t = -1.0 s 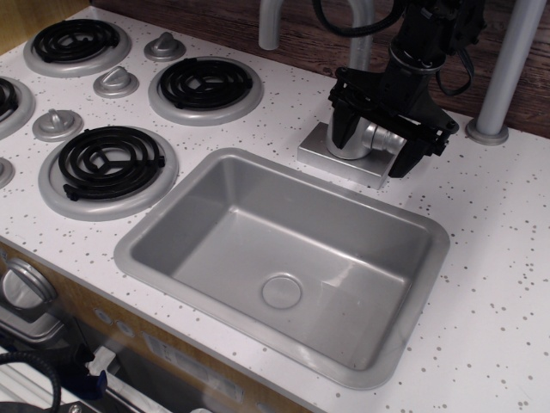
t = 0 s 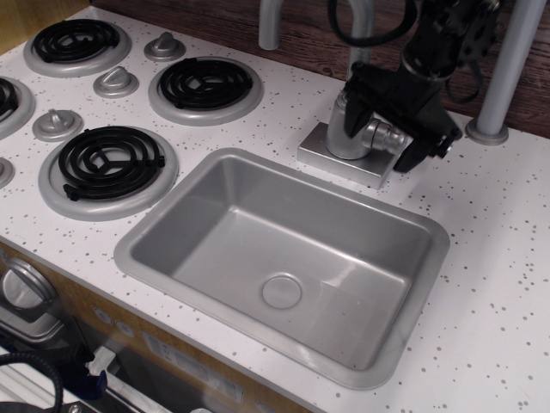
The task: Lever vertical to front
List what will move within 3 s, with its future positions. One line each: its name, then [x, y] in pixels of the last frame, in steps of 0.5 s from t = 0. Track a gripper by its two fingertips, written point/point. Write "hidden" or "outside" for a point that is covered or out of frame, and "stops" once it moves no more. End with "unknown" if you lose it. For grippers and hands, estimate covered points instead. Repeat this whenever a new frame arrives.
silver faucet lever: [401, 117] [401, 117] [401, 117] [399, 121] [389, 141] [384, 158] [383, 162]
black robot gripper: [350, 136]/[400, 170] [370, 113]/[413, 148] [382, 106]/[413, 132] [379, 115]/[407, 136] [361, 157]/[391, 173] [357, 177]/[387, 192] [332, 181]/[385, 207]

